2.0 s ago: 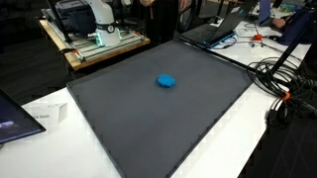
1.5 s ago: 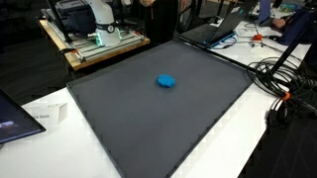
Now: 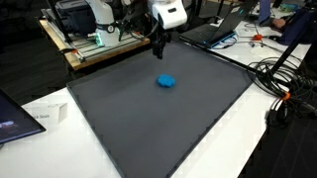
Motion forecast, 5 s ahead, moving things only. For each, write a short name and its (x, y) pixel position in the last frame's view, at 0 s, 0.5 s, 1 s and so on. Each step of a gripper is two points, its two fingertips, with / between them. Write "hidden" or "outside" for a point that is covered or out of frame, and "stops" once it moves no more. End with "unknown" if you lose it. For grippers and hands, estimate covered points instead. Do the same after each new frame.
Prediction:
gripper: (159, 59)/(167, 44) (162, 69)/(169, 53) (164, 70)/(170, 53) (166, 78)/(173, 62) (168, 81)/(178, 66) (173, 79)/(187, 68) (176, 77)/(191, 71) (175, 70)/(190, 70) (182, 67)/(196, 68) (184, 66)/(198, 67) (179, 67)/(193, 69)

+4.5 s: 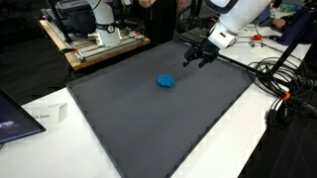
gripper: (184, 66)/(198, 67) (179, 67)/(194, 69) (173, 61)/(188, 63) (171, 53)/(187, 54) (168, 50)/(183, 49) (158, 50)/(172, 47) (155, 48)/(167, 41) (147, 46)/(156, 36) (144, 42)/(151, 29) (149, 42)/(155, 27) (154, 47)/(162, 30)

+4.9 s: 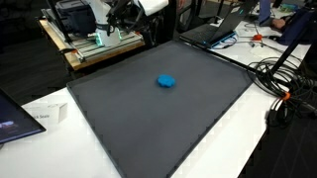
gripper: (154, 47)/(161, 30) (162, 51)/(172, 34) (163, 53)/(174, 37) (161, 69)/(172, 55) (159, 79)/(170, 66) (160, 85)/(171, 73) (160, 89)/(171, 77) (160, 89)/(169, 79) (163, 86)/(167, 81) (164, 84)/(165, 83) (164, 84)/(165, 83)

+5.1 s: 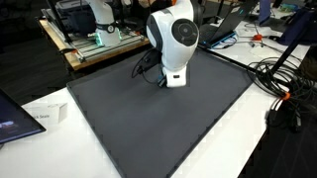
gripper: (164, 85)/(166, 82) (163, 86)/(172, 77) (165, 80)/(181, 73) (166, 71)/(183, 71) (168, 62)/(185, 65) (171, 54)/(188, 59) (173, 54)/(190, 58) (168, 59)/(185, 63) (162, 60)/(180, 64) (160, 63)/(177, 66) (154, 69)/(172, 69)

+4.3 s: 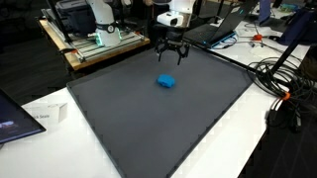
gripper: (160, 61)/(178, 64) (157, 66)/(175, 67) (152, 71)/(169, 70) (152, 72)/(168, 67) (152, 72)/(166, 63) (152, 69)/(165, 59) (151, 72)/(162, 59) (152, 79)/(162, 63) (157, 85)/(166, 67) (162, 89)/(170, 72) (164, 92)/(171, 74)

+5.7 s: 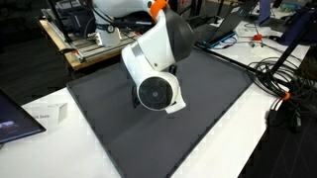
gripper: (166, 91)/(172, 74) (172, 88)/(179, 70) (175, 88)/(184, 72) (175, 92)/(186, 77) (173, 91)/(187, 78) (169, 89)/(184, 80) (167, 85)/(183, 77) (162, 76)/(179, 70) (159, 72)/(175, 67) (159, 73)/(175, 68) (159, 78)/(176, 75)

